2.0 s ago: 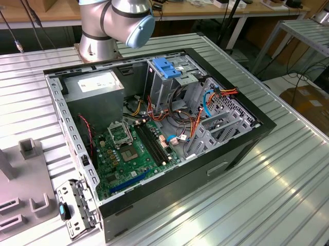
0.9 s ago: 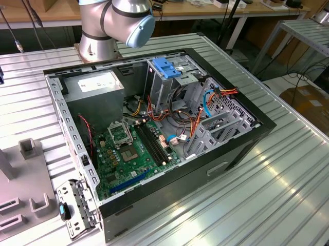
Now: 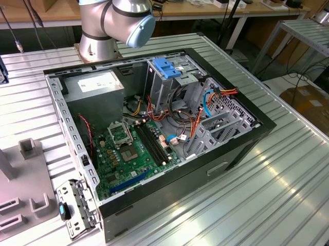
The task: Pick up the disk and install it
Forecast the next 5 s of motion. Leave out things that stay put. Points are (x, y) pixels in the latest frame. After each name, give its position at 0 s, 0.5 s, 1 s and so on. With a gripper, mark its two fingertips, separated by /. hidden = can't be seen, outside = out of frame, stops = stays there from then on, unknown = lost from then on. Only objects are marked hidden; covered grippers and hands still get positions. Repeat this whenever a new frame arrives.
hard disk in blue caddy: (3, 73) (4, 71) (5, 69) (6, 67) (6, 65) (7, 63) (8, 60) (8, 57) (9, 55) (10, 53) (11, 50)

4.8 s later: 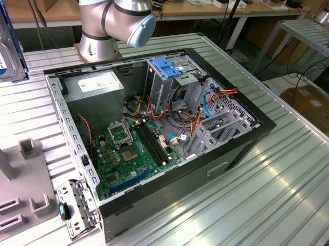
hard disk in blue caddy: (10, 51) (11, 49) (12, 48) (13, 47) (14, 45) (15, 45) (16, 44) (17, 43) (18, 43) stops

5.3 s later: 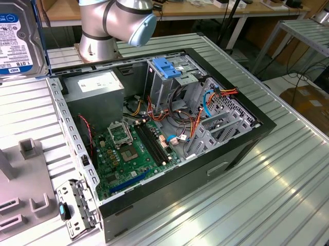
hard disk in blue caddy: (21, 42) (23, 42) (24, 41) (25, 41) (27, 41) (28, 40) (29, 40) (31, 39) (33, 39) (36, 38) (38, 38)
gripper: outside outside outside outside outside outside outside outside outside (0, 16)/(2, 26) (5, 16)/(8, 26)

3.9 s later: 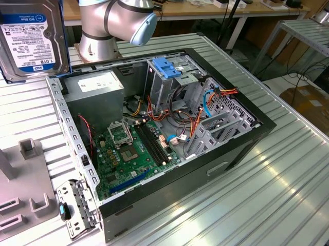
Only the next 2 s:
hard disk in blue caddy: (33, 39) (35, 38) (38, 38) (40, 37) (43, 37)
gripper: outside outside/(2, 26) (4, 16)/(6, 26) (10, 16)/(12, 26) (13, 16)/(16, 25)

